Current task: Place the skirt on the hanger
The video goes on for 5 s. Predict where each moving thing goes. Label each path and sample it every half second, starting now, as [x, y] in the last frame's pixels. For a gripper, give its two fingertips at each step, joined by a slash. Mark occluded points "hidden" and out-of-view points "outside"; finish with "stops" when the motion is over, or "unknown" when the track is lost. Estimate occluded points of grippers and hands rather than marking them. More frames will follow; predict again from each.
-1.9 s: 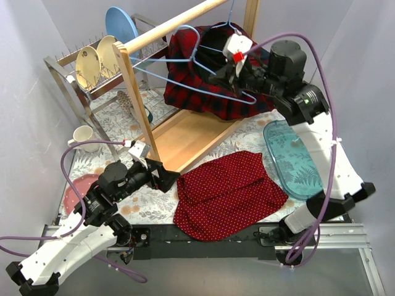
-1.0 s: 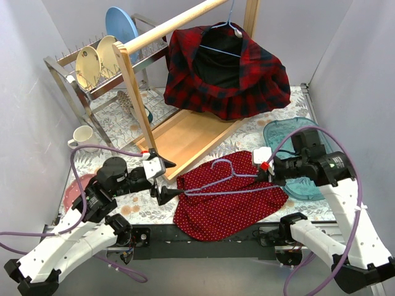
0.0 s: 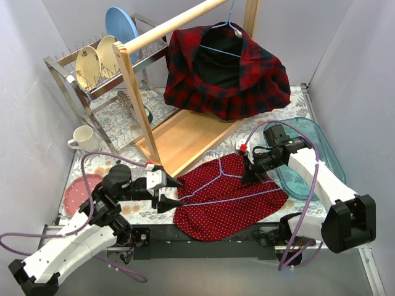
light blue wire hanger: [226, 184] [226, 183] [226, 182] [226, 182] [227, 181] [231, 178] [235, 175] stops
robot's left gripper: [184, 187]/[185, 203] [197, 204]/[204, 213] [187, 203]/[200, 200] [185, 200]/[196, 197] [193, 198]/[195, 198] [193, 189]/[195, 188] [180, 194]/[189, 191] [213, 190]/[228, 199] [218, 188]/[229, 204] [214, 183]/[220, 193] [214, 182]/[214, 183]
robot's right gripper: [240, 182]/[240, 182] [239, 182]/[239, 182] [238, 181]/[238, 181] [239, 182]/[239, 182] [239, 182]/[239, 182] [244, 177]/[244, 177] [249, 174]/[249, 174] stops

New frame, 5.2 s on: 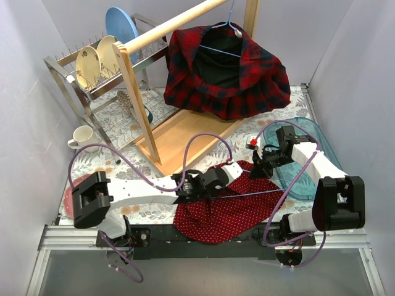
light blue wire hanger: [234, 178] [233, 177] [233, 172] [232, 166] [239, 159] [247, 138] [252, 121] [251, 119] [250, 119] [249, 120] [248, 122]
red polka-dot skirt: [225, 201] [226, 204] [225, 204] [225, 201] [227, 194] [227, 167] [227, 145] [230, 140] [227, 141] [231, 144] [241, 151]
robot's left gripper: [215, 184]/[216, 185] [215, 175]/[216, 176] [217, 185]/[218, 186] [227, 203]/[229, 211] [202, 185]/[214, 204] [201, 175]/[214, 188] [245, 173]/[261, 183] [256, 161]/[272, 168] [249, 150]/[270, 156] [261, 155]/[263, 155] [287, 168]/[288, 168]
robot's right gripper: [248, 177]/[248, 177] [247, 179]/[247, 179] [245, 171]/[245, 171] [244, 165]/[244, 165] [253, 163]/[253, 163] [264, 138]/[264, 138] [267, 127]/[267, 127] [263, 126]/[263, 126] [262, 126]/[262, 126] [261, 127]/[261, 127] [258, 131]/[258, 131]

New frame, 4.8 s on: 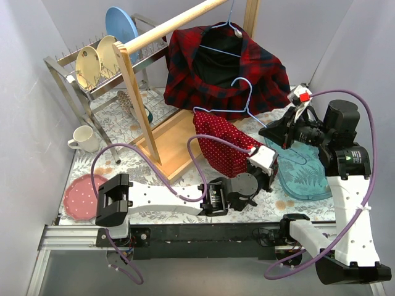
light blue wire hanger: [249, 121] [248, 125] [248, 124] [246, 124] [243, 125] [243, 125] [243, 126] [243, 127] [243, 128] [243, 116] [228, 74]
red polka-dot skirt: [233, 146] [256, 160] [255, 160] [255, 159] [248, 161] [247, 162] [244, 161] [241, 161] [238, 161] [236, 148] [222, 117]
robot's left gripper: [277, 163]/[278, 164] [307, 175]/[308, 176] [290, 184]/[292, 187] [226, 147]/[246, 162] [183, 139]/[198, 142] [193, 146]/[205, 150] [202, 146]/[203, 147] [188, 132]/[188, 132] [179, 136]/[185, 137] [161, 135]/[182, 142] [139, 151]/[160, 162]
robot's right gripper: [260, 129]/[260, 129] [258, 132]/[258, 132] [258, 130]/[258, 130] [258, 130]/[258, 130] [256, 131]/[256, 131] [255, 132]/[255, 132] [256, 132]/[256, 132] [255, 133]/[255, 133] [255, 133]/[255, 133] [256, 123]/[256, 123] [242, 84]/[242, 84]

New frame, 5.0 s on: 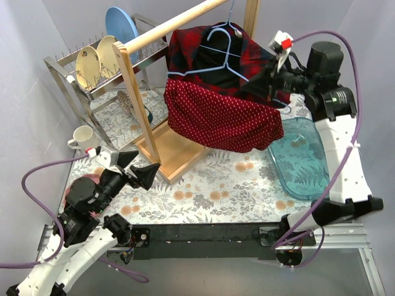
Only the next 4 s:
light blue wire hanger: [228, 74] [206, 51] [199, 49] stops
red polka-dot skirt: [222, 117] [206, 88] [198, 90] stops
robot's left gripper: [139, 151]/[160, 162] [134, 155]/[155, 165] [136, 154]/[157, 164] [137, 154]/[158, 164] [140, 154]/[161, 164] [145, 150]/[165, 159] [133, 146]/[154, 151] [126, 148]/[148, 153] [122, 149]/[144, 153]
robot's right gripper: [242, 84]/[242, 84] [219, 60]/[219, 60] [210, 58]/[210, 58] [211, 66]/[213, 63] [210, 72]/[219, 60] [245, 89]/[264, 68] [284, 126]/[312, 116] [293, 132]/[322, 123] [300, 130]/[331, 126]

